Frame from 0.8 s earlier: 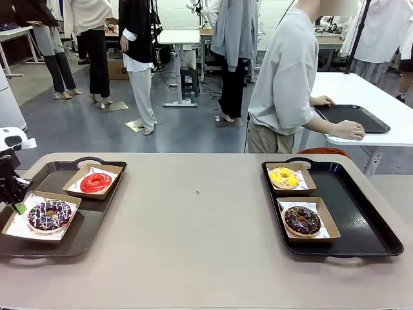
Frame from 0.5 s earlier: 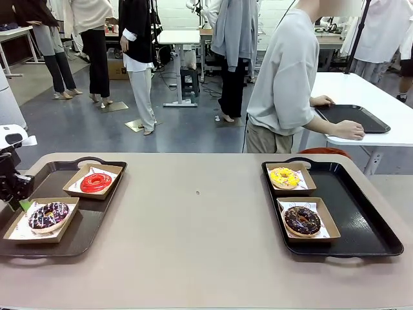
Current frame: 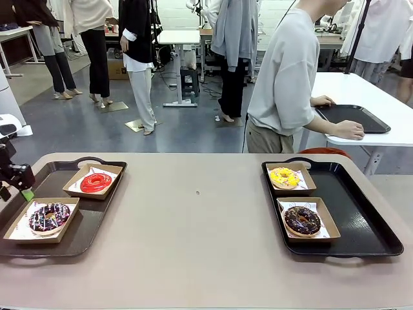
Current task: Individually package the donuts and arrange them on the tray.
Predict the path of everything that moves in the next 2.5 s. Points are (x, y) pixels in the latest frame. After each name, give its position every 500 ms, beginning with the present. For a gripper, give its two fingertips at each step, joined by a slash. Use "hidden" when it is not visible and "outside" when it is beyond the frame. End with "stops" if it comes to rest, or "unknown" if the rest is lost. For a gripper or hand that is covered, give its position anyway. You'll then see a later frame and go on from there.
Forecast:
robot's left gripper: (30, 198)/(4, 198) (33, 166)/(9, 172) outside outside outside outside

